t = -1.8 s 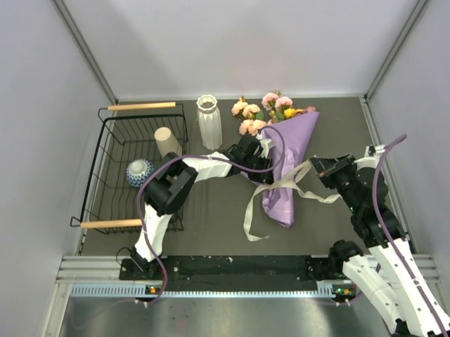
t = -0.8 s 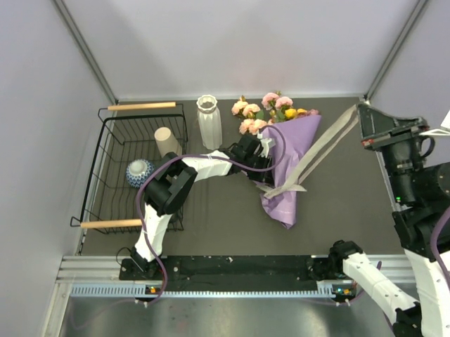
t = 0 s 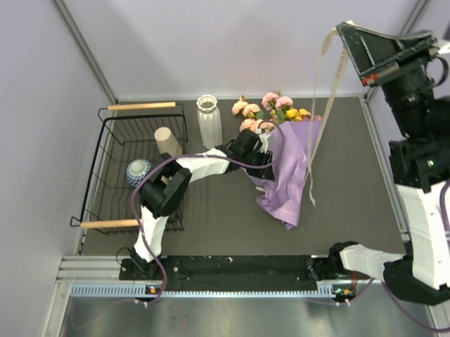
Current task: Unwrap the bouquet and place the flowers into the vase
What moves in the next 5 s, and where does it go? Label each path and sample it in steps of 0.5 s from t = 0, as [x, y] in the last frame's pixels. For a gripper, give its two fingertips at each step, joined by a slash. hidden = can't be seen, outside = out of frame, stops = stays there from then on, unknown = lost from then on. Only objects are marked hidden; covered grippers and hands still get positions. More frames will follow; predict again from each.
cream ribbon: [326, 105] [261, 112] [208, 145] [224, 170] [247, 185] [271, 190] [279, 190] [278, 192] [278, 190] [279, 184] [272, 176]
robot's left gripper: [269, 178]/[274, 179] [264, 157]/[273, 161] [228, 147]/[238, 153] [207, 149]/[221, 154] [216, 153]/[231, 157] [255, 175]/[264, 189] [261, 191]/[270, 202] [266, 190]/[273, 203] [270, 189]/[274, 198] [270, 188]/[270, 188] [242, 140]/[242, 140]
robot's right gripper: [338, 24]/[338, 24] [245, 42]/[245, 42] [158, 61]/[158, 61] [186, 123]/[186, 122] [283, 125]/[283, 124] [309, 137]/[309, 137] [332, 150]/[332, 150] [328, 154]/[329, 154] [328, 154]/[328, 154] [325, 155]/[325, 155] [310, 155]/[310, 155]

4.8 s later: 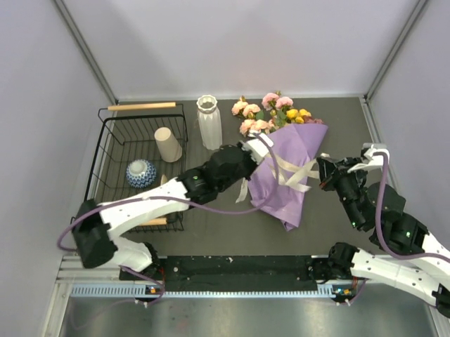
cream ribbon: [281, 173] [252, 184] [223, 195] [211, 209] [207, 211] stops
purple and pink wrapping paper: [281, 168] [281, 168] [281, 168] [281, 168] [281, 168] [282, 168] [287, 168] [299, 171] [311, 181] [314, 186] [314, 191]
robot's left gripper: [258, 156]/[258, 156] [200, 136]/[200, 136] [204, 181]/[204, 181] [197, 197]/[197, 197] [194, 194]/[210, 197] [208, 186]/[223, 194] [195, 179]/[210, 188] [223, 185]/[238, 195] [246, 189]/[258, 198] [233, 173]/[249, 182] [242, 178]/[259, 188]
robot's right gripper: [318, 155]/[318, 155] [261, 160]/[261, 160] [221, 195]/[223, 194] [214, 211]/[217, 209] [238, 200]/[252, 192] [249, 210]/[263, 197] [263, 196]/[268, 192] [294, 178]/[297, 178] [332, 181]/[355, 195] [323, 166]/[349, 175] [296, 162]/[323, 166]

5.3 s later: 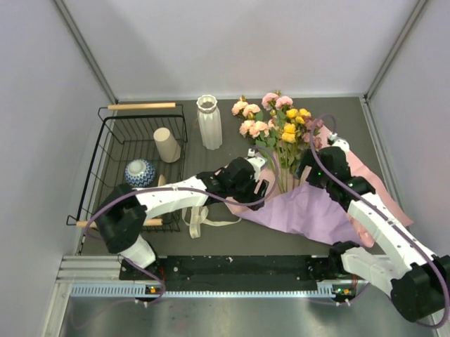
purple and pink wrapping paper: [314, 193] [313, 193] [312, 192] [312, 194] [312, 197] [312, 200] [315, 202] [311, 200] stops
robot's left gripper: [248, 195]/[262, 204] [246, 188]/[252, 189] [248, 182]/[252, 182] [248, 179]/[252, 179] [246, 176]/[252, 177] [253, 177]/[259, 179] [262, 189]/[267, 192] [250, 179]/[259, 184] [238, 176]/[248, 182] [238, 179]/[248, 185] [229, 174]/[240, 179]
robot's right gripper: [297, 170]/[320, 178] [307, 174]/[326, 186] [318, 168]/[336, 183] [295, 177]/[307, 189] [286, 210]/[297, 219] [288, 230]/[300, 238] [287, 233]/[304, 240] [286, 182]/[301, 186] [280, 174]/[287, 175] [266, 168]/[272, 166] [273, 168]/[278, 166]

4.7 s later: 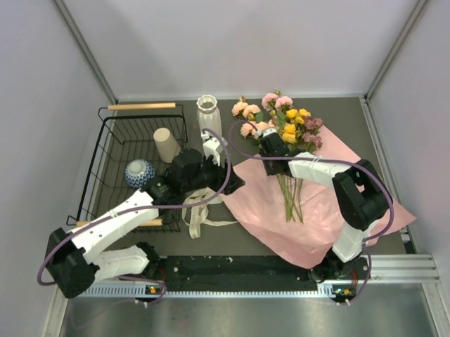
peach rose stem: [268, 149] [268, 149] [269, 150] [270, 148] [266, 128] [249, 119] [235, 124] [233, 126] [235, 124] [212, 88] [178, 37]
robot's left gripper: [233, 176]/[244, 182] [229, 174]/[240, 180] [231, 178]/[242, 183] [230, 178]/[241, 184] [231, 179]/[242, 185] [234, 160]/[243, 163] [236, 138]/[240, 141] [235, 140]/[239, 143] [245, 142]/[246, 142] [236, 117]/[236, 117] [180, 37]/[180, 37]
robot's right gripper: [269, 169]/[274, 167] [274, 168]/[279, 167] [274, 167]/[280, 165] [279, 166]/[279, 165] [278, 141]/[278, 141] [262, 141]/[263, 140] [250, 159]/[250, 159] [250, 159]/[250, 159] [249, 162]/[249, 161] [256, 155]/[271, 147] [284, 150]/[304, 144]

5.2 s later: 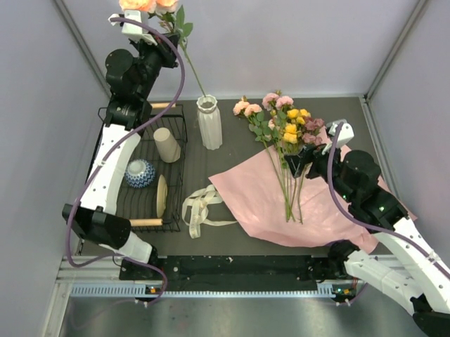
peach rose stem: [167, 20] [178, 38] [190, 63] [194, 71] stops
peach rose stem: [262, 137] [262, 137] [262, 137] [262, 137] [262, 137] [262, 137] [262, 137] [262, 137] [262, 138] [257, 128] [246, 108]
robot's left gripper: [177, 33]/[177, 33] [188, 52]/[188, 52] [200, 81]/[200, 81] [197, 87]/[205, 87] [184, 93]/[196, 92] [209, 127]/[222, 128] [226, 138]/[237, 142] [226, 138]/[237, 142] [226, 139]/[237, 143] [230, 140]/[240, 143] [249, 130]/[256, 130]
robot's right gripper: [286, 154]/[306, 149] [284, 155]/[304, 150] [282, 157]/[301, 152] [275, 159]/[294, 155] [277, 152]/[290, 152] [267, 158]/[273, 157] [268, 165]/[275, 163] [271, 165]/[275, 164] [273, 165]/[273, 165] [273, 149]/[274, 149] [264, 150]/[264, 150]

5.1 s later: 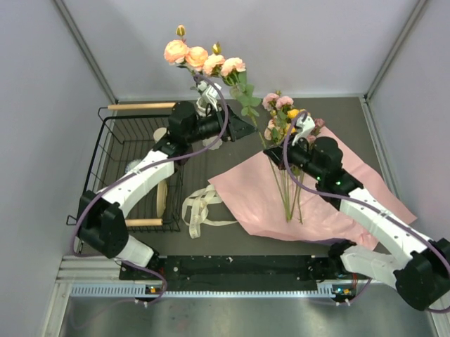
peach rose stem: [244, 105] [244, 91] [207, 60] [156, 29] [145, 26] [158, 40] [171, 56] [172, 62] [167, 66] stops
robot's left gripper: [251, 128]/[258, 129] [261, 121]/[264, 121] [246, 105]/[246, 105] [184, 44]/[184, 44] [173, 41]/[173, 41] [186, 59]/[186, 59] [193, 78]/[193, 78] [194, 87]/[194, 87] [186, 95]/[198, 94] [185, 106]/[200, 104] [229, 143]/[241, 146]
robot's right gripper: [264, 149]/[265, 149] [263, 148]/[263, 148] [264, 148]/[279, 141] [275, 146]/[293, 140] [276, 147]/[294, 141] [275, 147]/[294, 141] [274, 149]/[292, 144] [269, 157]/[287, 154] [272, 160]/[290, 159] [275, 166]/[286, 165] [279, 170]/[285, 170]

